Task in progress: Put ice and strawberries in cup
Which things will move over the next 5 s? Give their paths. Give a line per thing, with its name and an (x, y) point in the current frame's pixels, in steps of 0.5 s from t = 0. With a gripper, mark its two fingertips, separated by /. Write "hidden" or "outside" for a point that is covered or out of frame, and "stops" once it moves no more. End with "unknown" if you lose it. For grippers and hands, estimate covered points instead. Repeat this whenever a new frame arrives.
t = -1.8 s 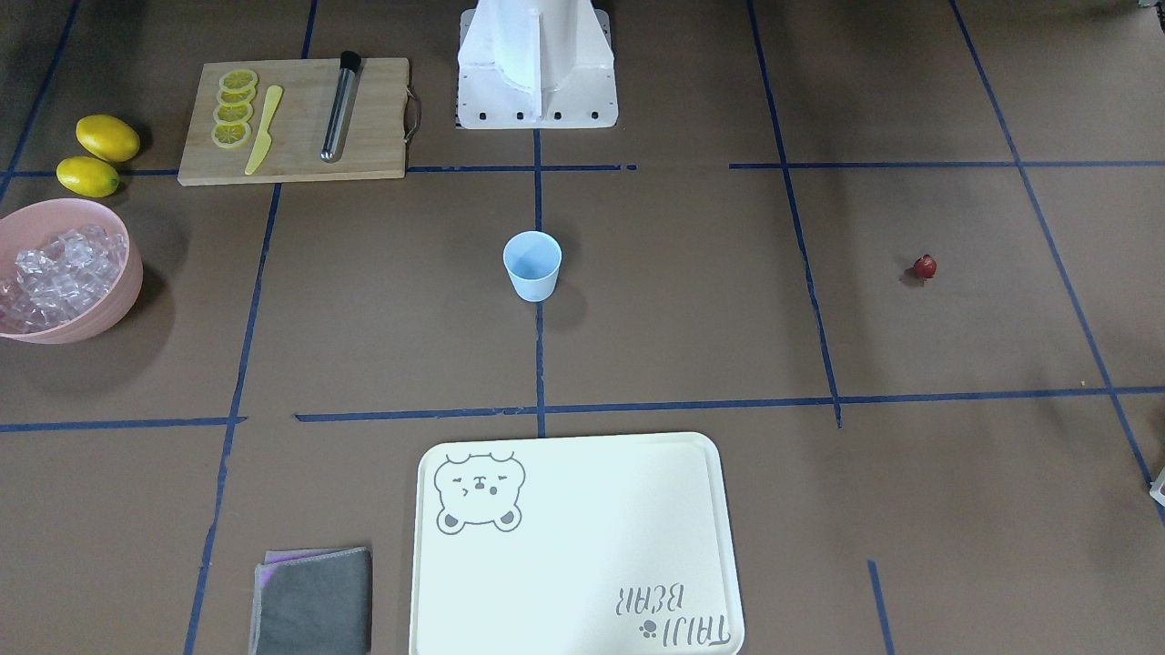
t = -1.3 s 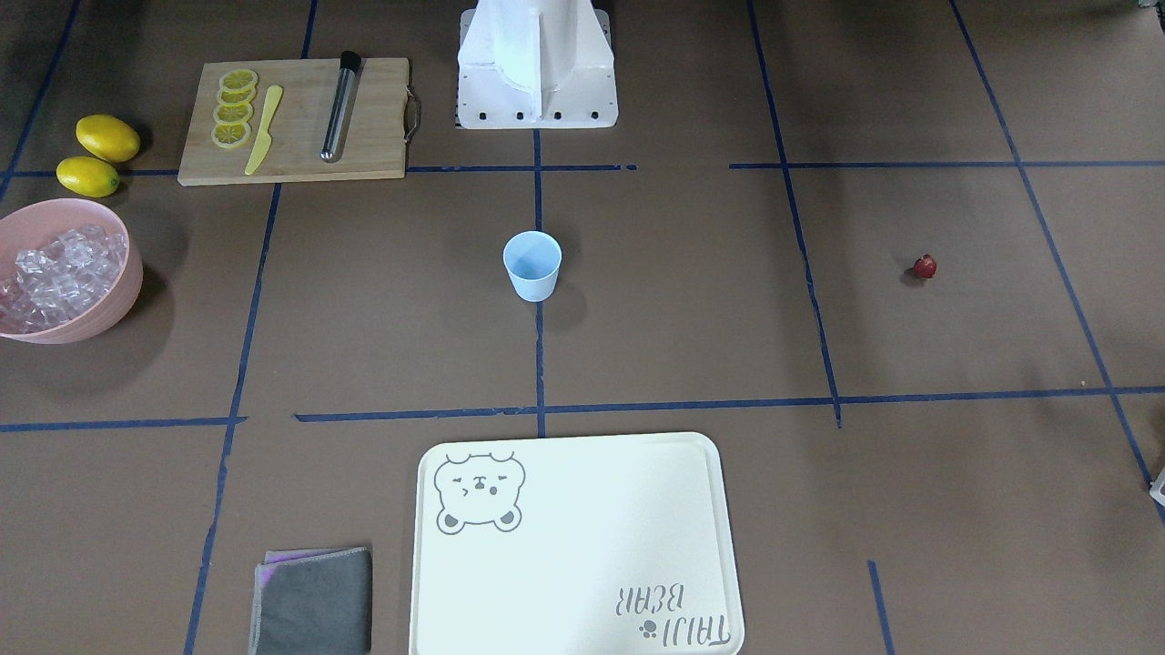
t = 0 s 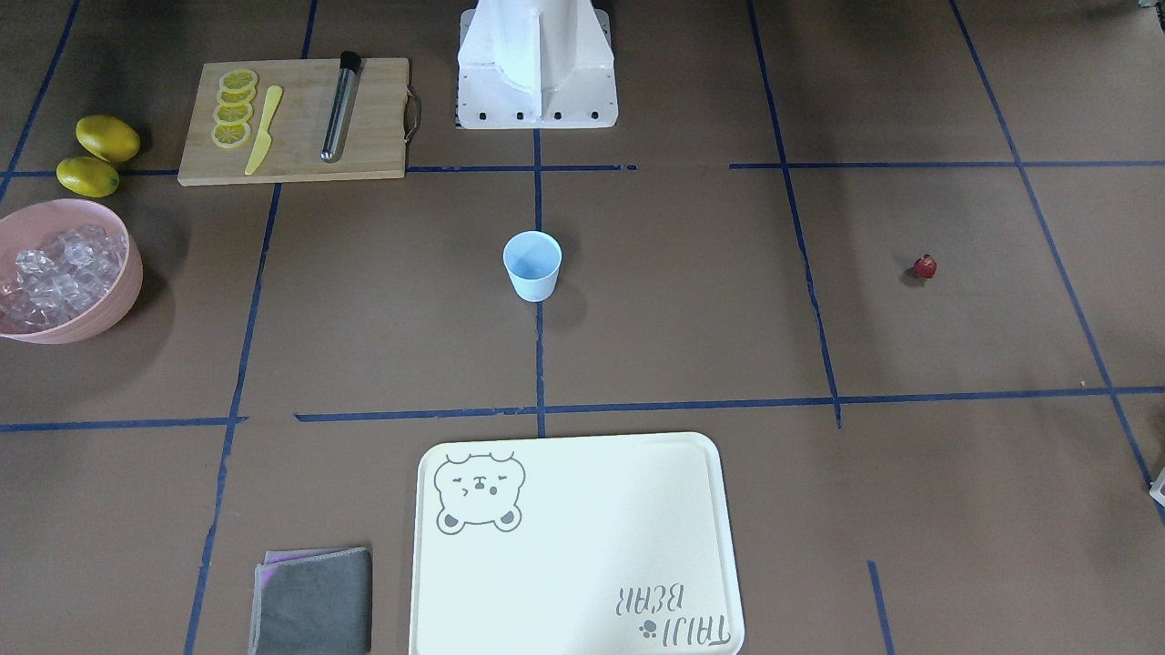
clear ice cube: (31, 262) (31, 262) (31, 262) (31, 262) (31, 262) (31, 262) (31, 262) (28, 246) (24, 229) (149, 217) (269, 222)
left gripper: outside outside (53, 237)/(0, 246) (53, 243)/(2, 255) (53, 250)/(4, 263) (53, 255)/(8, 269) (54, 258)/(12, 273) (48, 244)/(13, 257) (41, 228)/(13, 240) (164, 214)/(138, 226) (285, 220)/(257, 231)

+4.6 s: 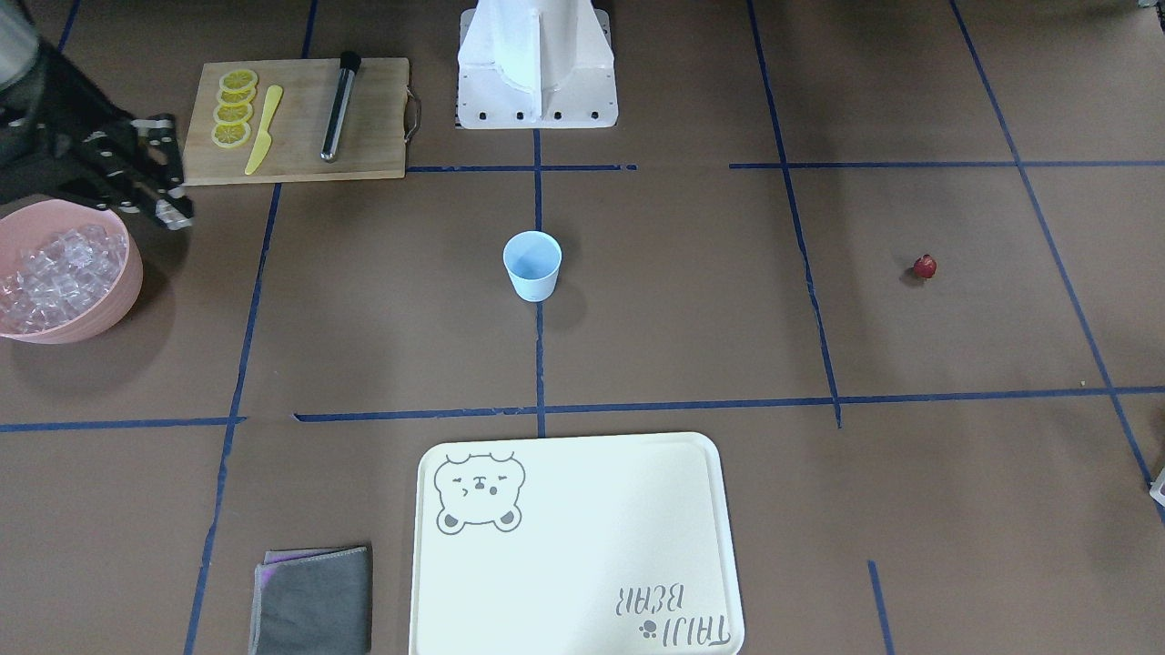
clear ice cube: (173, 215) (291, 224) (408, 234) (526, 243) hidden hidden hidden hidden hidden hidden hidden
left gripper: (187, 211)/(162, 224) (306, 222)/(278, 232) (425, 232)/(394, 240) (544, 243)/(510, 249) (436, 239)/(392, 247) (312, 234)/(258, 244) (199, 229)/(138, 242) (147, 227)/(86, 244) (119, 228)/(59, 248) (112, 234)/(55, 254) (104, 241)/(53, 258)

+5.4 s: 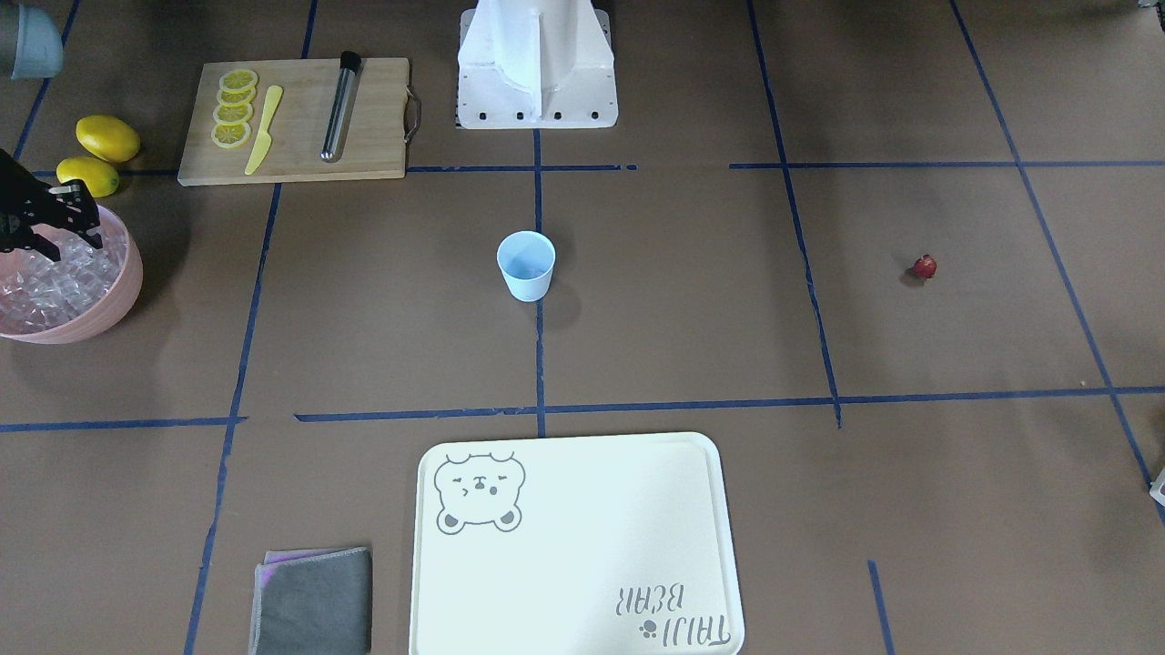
clear ice cube: (75, 249) (71, 240) (68, 231) (64, 223) (243, 220) (433, 219) (503, 228) (523, 242) hidden hidden hidden
left gripper: (98, 246)/(56, 258) (92, 237)/(54, 248) (85, 229)/(52, 237) (79, 221)/(49, 226) (257, 219)/(231, 223) (446, 217)/(424, 221) (517, 227)/(488, 230) (539, 242)/(501, 244) (485, 252)/(439, 255) (409, 259)/(355, 264) (332, 267)/(271, 274)

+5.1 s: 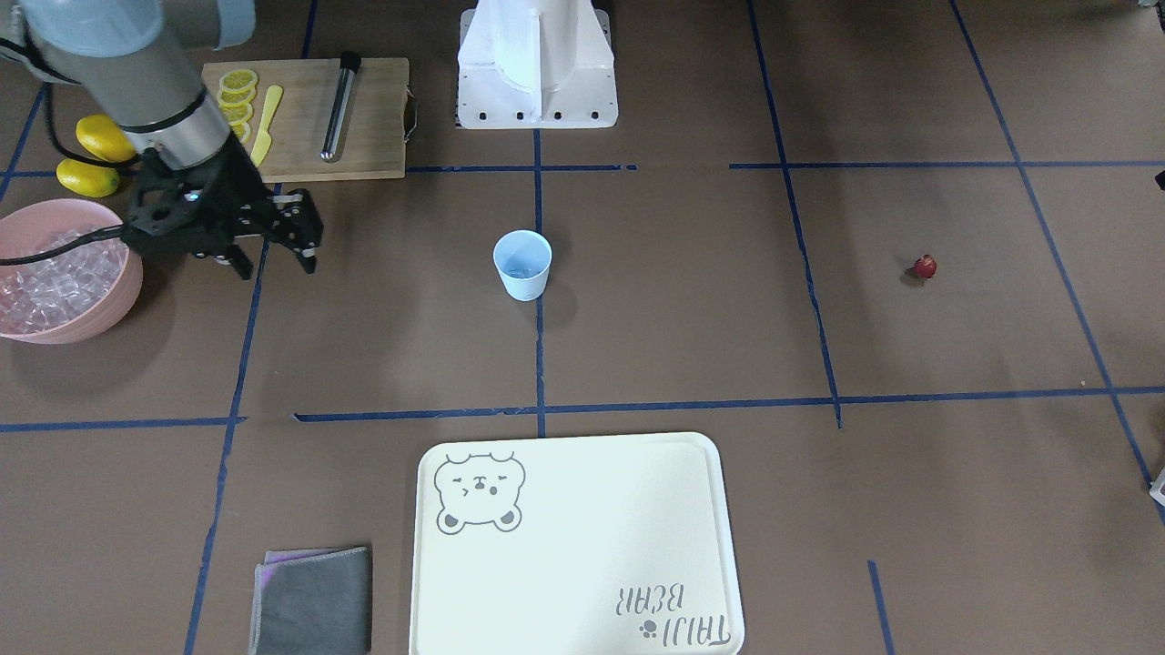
clear ice cube: (66, 286) (66, 286) (66, 286) (66, 286) (66, 286) (66, 286) (66, 286) (70, 279) (78, 268) (86, 257) (209, 241)
left gripper: (309, 269)/(246, 277) (191, 270)/(121, 286) (79, 271)/(4, 295) (83, 276)/(8, 302) (86, 279)/(15, 305) (88, 280)/(25, 304) (90, 282)/(34, 303) (93, 276)/(46, 294) (97, 266)/(60, 280) (101, 256)/(74, 266) (223, 241)/(198, 249)

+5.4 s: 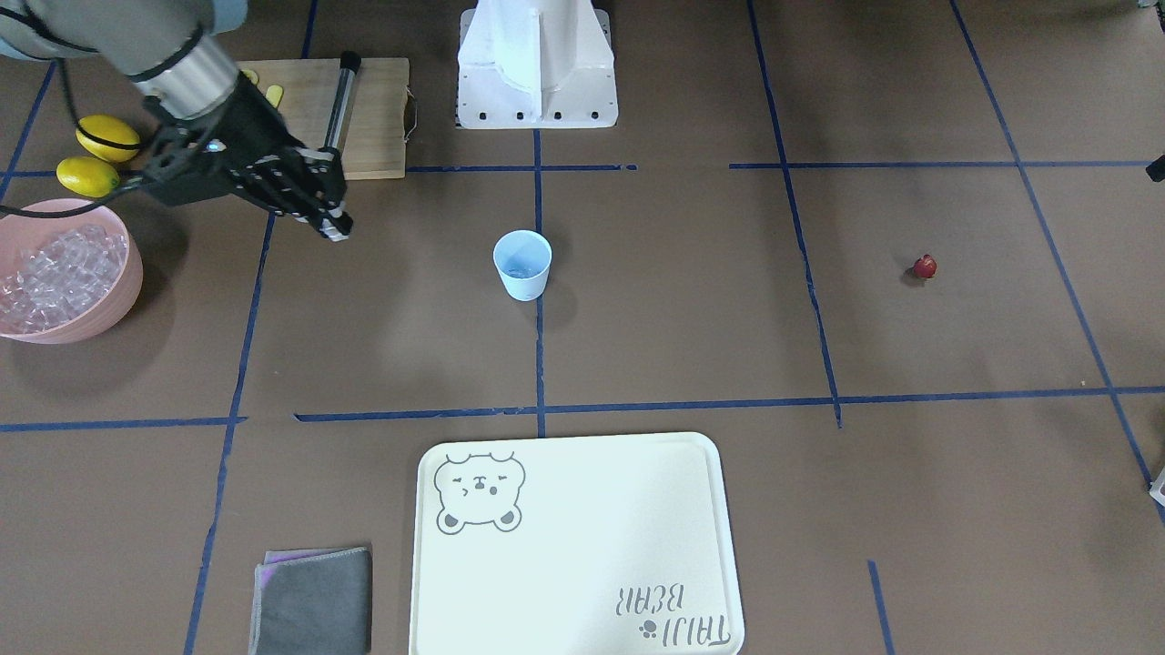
clear ice cube: (335, 227) (482, 213) (509, 220) (519, 233) (520, 258) (521, 269) stops
left gripper: (348, 227)/(324, 233) (493, 213)/(473, 218) (520, 221)/(499, 224) (532, 229)/(505, 231) (540, 229)/(495, 231) (495, 221)/(434, 222) (386, 207)/(314, 208) (256, 201)/(180, 206) (185, 201)/(105, 209) (141, 200)/(59, 211) (142, 200)/(60, 211)
right gripper: (1150, 175)/(1163, 186) (1150, 175)/(1163, 186) (1150, 175)/(1163, 186) (1150, 175)/(1163, 186) (1149, 175)/(1163, 186) (1101, 185)/(1133, 196) (1018, 205)/(1073, 214) (967, 229)/(1024, 229) (925, 247)/(983, 245) (901, 261)/(954, 257) (907, 267)/(945, 263)

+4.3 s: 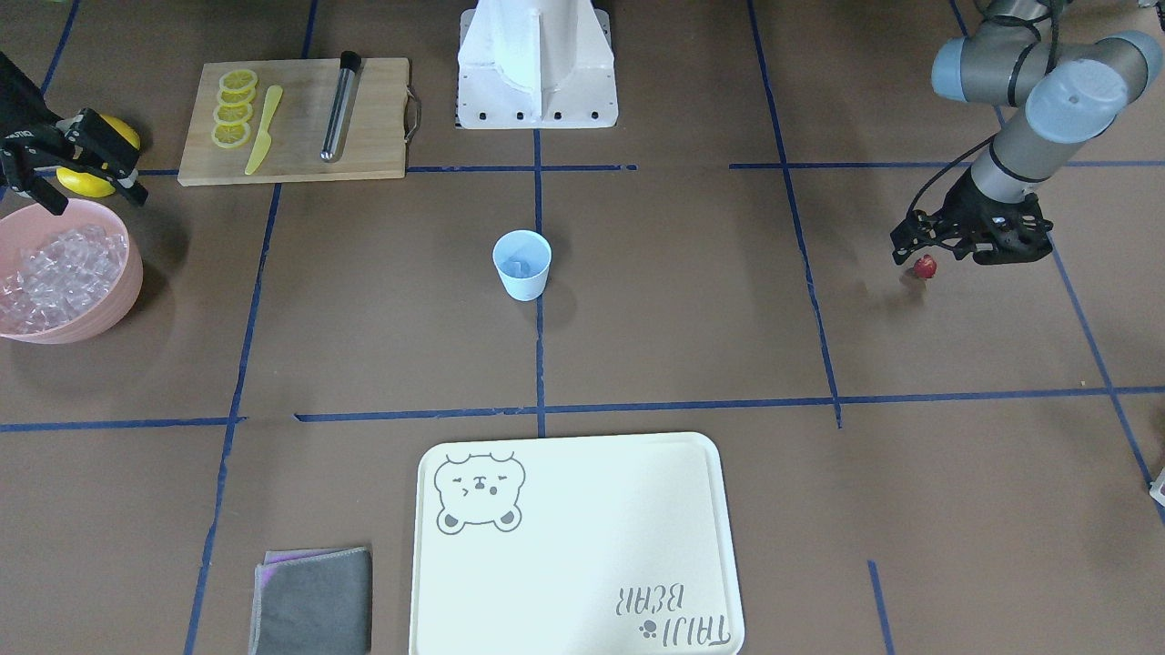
red strawberry: (925, 267) (925, 267) (925, 267) (818, 257) (679, 243) (591, 242) (542, 252) (514, 261) (526, 270) stops
left gripper: (140, 200)/(58, 211) (142, 200)/(60, 211) (143, 200)/(62, 211) (106, 197)/(40, 209) (57, 193)/(13, 205) (29, 191)/(0, 204) (19, 191)/(0, 204) (13, 191)/(0, 204) outside outside outside
right gripper: (899, 258)/(958, 255) (905, 265)/(949, 260) (911, 271)/(940, 266) (805, 261)/(830, 257) (667, 245)/(691, 243) (577, 236)/(603, 235) (528, 231)/(558, 233) (506, 232)/(542, 236) (538, 248)/(584, 253) (684, 252)/(735, 261) (890, 252)/(944, 265)

